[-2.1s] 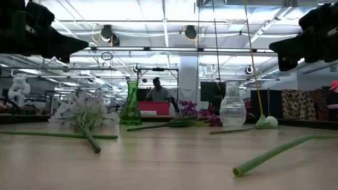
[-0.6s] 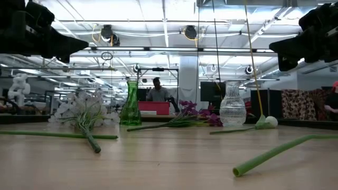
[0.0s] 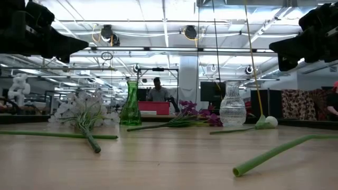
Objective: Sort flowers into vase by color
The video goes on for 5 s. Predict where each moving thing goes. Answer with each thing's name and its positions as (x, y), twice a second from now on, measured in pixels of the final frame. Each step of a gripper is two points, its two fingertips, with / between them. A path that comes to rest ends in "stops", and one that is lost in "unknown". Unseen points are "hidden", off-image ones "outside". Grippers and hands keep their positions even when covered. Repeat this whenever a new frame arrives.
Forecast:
robot's right gripper: (270, 47)/(270, 47) (270, 47)/(270, 47) (270, 47)/(270, 47) (270, 47)/(270, 47) (270, 47)/(270, 47) (270, 46)/(270, 46) (270, 47)/(270, 47) (272, 22)/(272, 22) outside outside outside

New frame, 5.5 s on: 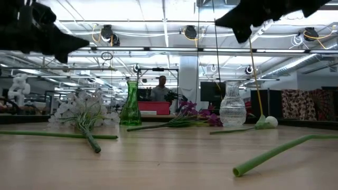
white blossom bunch: (84, 116) (84, 116) (84, 116) (84, 116) (84, 116) (84, 116) (84, 116) (84, 116) (87, 114) (98, 102) (114, 85)
robot's left gripper: (89, 42)/(89, 42) (101, 7)/(100, 7) outside outside (110, 59)/(111, 58) (91, 91)/(112, 78) (71, 108)/(106, 93) (66, 125)/(105, 114) (77, 126)/(103, 120) (81, 129)/(82, 129) (101, 100)/(102, 99)
robot's right gripper: (215, 25)/(215, 25) (216, 39)/(216, 39) (216, 46)/(216, 46) (214, 46)/(214, 46) (207, 37)/(207, 37) (205, 60)/(205, 60) (204, 65)/(204, 65) (202, 61)/(202, 61) (202, 62)/(202, 62) (204, 61)/(204, 61) (206, 48)/(206, 48)

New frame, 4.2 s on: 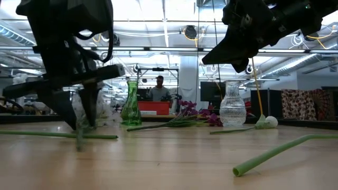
white blossom bunch: (88, 112) (104, 95) (118, 75) (124, 41) (129, 7) (146, 11) (168, 11) (219, 21) (274, 50) (289, 72) (303, 95)
robot's left gripper: (78, 128)/(93, 125) (82, 127)/(84, 127) (115, 70)/(116, 69) outside outside outside outside (165, 21)/outside (182, 57)/(195, 39) (215, 90)/(236, 87) (223, 126)/(241, 131)
robot's right gripper: (202, 62)/(202, 62) (205, 59)/(205, 59) (203, 27)/(203, 27) (188, 11)/(188, 14) outside outside outside (214, 2)/(214, 2) (267, 44)/(267, 44) (292, 84)/(293, 84) (308, 103)/(308, 103)

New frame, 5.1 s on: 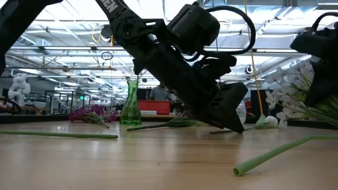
white blossom bunch: (306, 99) (300, 105) (293, 111) (290, 114) (289, 115) (289, 115) (288, 118) stops
single white rose: (255, 125) (255, 124) (255, 124) (253, 101) (267, 85) (300, 63) (294, 118) (297, 115) (302, 112) stops
robot's left gripper: (223, 126)/(240, 131) (227, 132)/(232, 133) (226, 129)/(227, 129) (214, 86)/(214, 86) (226, 71)/(226, 71) (258, 59)/(258, 59) (268, 119)/(279, 113) (270, 148)/(313, 125) (260, 189)/(283, 183) (245, 125)/(250, 122) (173, 103)/(179, 103)
robot's right gripper: (310, 105)/(310, 105) (305, 103)/(316, 106) (292, 79)/(304, 87) (284, 69)/(293, 78) (275, 45)/(282, 55) (267, 21)/(272, 32) (272, 21)/(276, 34) (292, 34)/(294, 47) (312, 35)/(310, 49) (288, 21)/(288, 34) (266, 13)/(270, 22)

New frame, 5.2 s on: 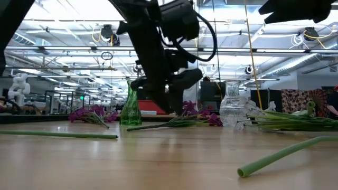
purple flower bunch: (185, 119) (184, 119) (171, 81) (151, 18) (125, 61) (131, 109) (144, 119) stops
purple flower bunch: (93, 116) (93, 116) (93, 116) (93, 116) (93, 116) (93, 116) (93, 116) (93, 116) (93, 116) (92, 117) (97, 100)
robot's left gripper: (170, 112)/(180, 113) (171, 128)/(182, 130) (173, 102)/(174, 102) (144, 20)/(145, 19) (110, 76)/(112, 75) (132, 112)/(135, 111) (119, 105)/(139, 104) (85, 104)/(103, 107) (89, 124)/(106, 123) (89, 126)/(95, 126) (77, 115)/(78, 115)
robot's right gripper: (259, 14)/(264, 22) (255, 16)/(260, 22) (253, 12)/(258, 21) (255, 6)/(259, 18) outside/(255, 11) (247, 1)/(251, 13) (244, 6)/(248, 16) (244, 7)/(248, 15) (243, 8)/(247, 17) (241, 10)/(246, 19) (241, 10)/(246, 19)

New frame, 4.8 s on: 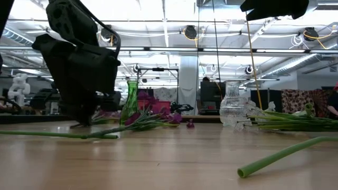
purple flower bunch: (98, 117) (94, 75) (149, 37) (156, 71) (163, 104) (165, 118) stops
long straight green flower stem: (57, 135) (57, 135) (57, 135) (57, 135) (57, 135) (57, 135) (57, 135) (57, 135) (57, 135) (59, 106) (63, 63)
robot's left gripper: (83, 124)/(85, 124) (81, 75)/(82, 75) (132, 33)/(133, 32) (151, 77)/(153, 76) (142, 112)/(149, 112) (98, 94)/(106, 96) (12, 104)/outside outside outside outside (5, 67)/(4, 67)
robot's right gripper: (241, 10)/(246, 19) (239, 12)/(245, 21) (239, 14)/(244, 21) (244, 7)/(248, 16) (244, 8)/(248, 16) (245, 9)/(248, 17) (246, 9)/(249, 19) (246, 9)/(249, 19) (246, 10)/(249, 19) (245, 8)/(248, 18) (244, 3)/(247, 15)

